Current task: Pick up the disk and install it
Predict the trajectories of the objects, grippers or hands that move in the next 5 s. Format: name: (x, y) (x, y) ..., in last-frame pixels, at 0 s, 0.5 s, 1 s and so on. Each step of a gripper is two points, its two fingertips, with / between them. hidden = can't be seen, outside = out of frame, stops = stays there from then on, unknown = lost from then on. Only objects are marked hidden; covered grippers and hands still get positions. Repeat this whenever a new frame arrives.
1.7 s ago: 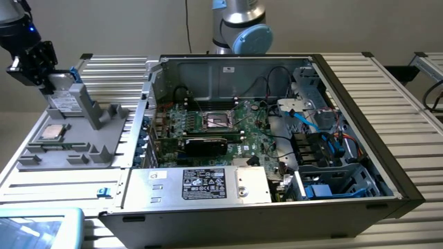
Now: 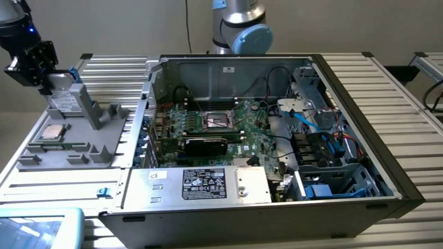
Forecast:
hard disk in blue caddy: (65, 94) (65, 94) (65, 94) (65, 94) (63, 92) (62, 88) (58, 82) (55, 77) (51, 70) (47, 62) (45, 54)
gripper: (59, 87)/(50, 97) (59, 87)/(51, 97) (58, 90)/(52, 96) (58, 89)/(52, 96) (56, 87)/(51, 94) (54, 84)/(49, 90) (51, 78)/(45, 85) (48, 73)/(41, 80) (43, 66)/(37, 73) (39, 59)/(32, 65) (36, 50)/(29, 56)

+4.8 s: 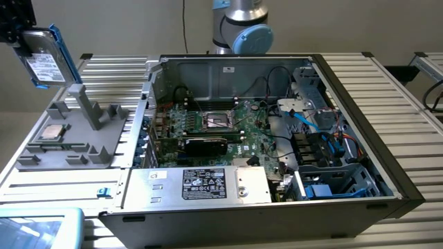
hard disk in blue caddy: (46, 57) (45, 48) (45, 39) (48, 31) (53, 24) (61, 20) (69, 19) (76, 20) (83, 21) (92, 21) (100, 21)
gripper: (37, 54)/(30, 60) (35, 45)/(28, 51) (35, 35)/(28, 41) (37, 25)/(30, 31) (43, 18)/(35, 23) (50, 13)/(43, 19) (58, 13)/(51, 18) (65, 14)/(57, 20) (72, 15)/(65, 21) (80, 15)/(73, 21) (89, 13)/(82, 19)

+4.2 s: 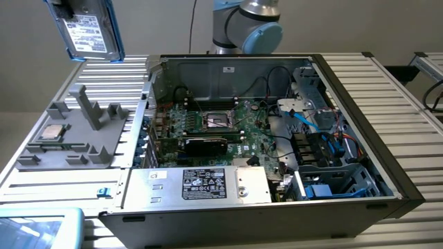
hard disk in blue caddy: (87, 21) (95, 21) (104, 21) (112, 20) (120, 21) (128, 22) (136, 24) (144, 25) (155, 26) (168, 27) (180, 28)
gripper: (75, 15)/(68, 21) (83, 14)/(77, 20) (92, 13)/(86, 19) (101, 12)/(95, 18) (109, 11)/(103, 17) (116, 11)/(111, 18) (123, 12)/(118, 19) (131, 14)/(126, 21) (139, 15)/(134, 22) (152, 16)/(148, 23) (166, 17)/(163, 24)

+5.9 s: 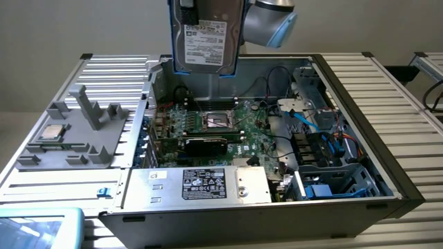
hard disk in blue caddy: (206, 30) (221, 30) (235, 32) (247, 37) (260, 42) (274, 45) (288, 50) (301, 56) (318, 61) (335, 65) (352, 69)
gripper: (192, 18)/(190, 25) (207, 18)/(206, 26) (220, 20)/(220, 28) (231, 24)/(231, 32) (242, 28)/(243, 37) (255, 31)/(257, 41) (268, 36)/(271, 46) (280, 42)/(283, 52) (295, 46)/(300, 57) (311, 50)/(317, 62) (328, 54)/(335, 67)

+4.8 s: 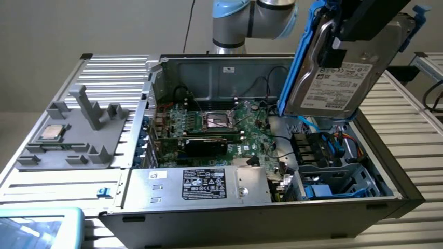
hard disk in blue caddy: (345, 67) (361, 72) (377, 76) (390, 82) (395, 85) (397, 87) (397, 87) (397, 87) (394, 91) (390, 96) (385, 102)
gripper: (321, 53)/(328, 65) (338, 57)/(346, 69) (354, 62)/(364, 76) (367, 68)/(379, 82) (377, 72)/(389, 87) (377, 72)/(390, 88) (377, 72)/(390, 88) (377, 72)/(390, 88) (376, 76)/(388, 91) (369, 81)/(381, 96) (364, 87)/(376, 102)

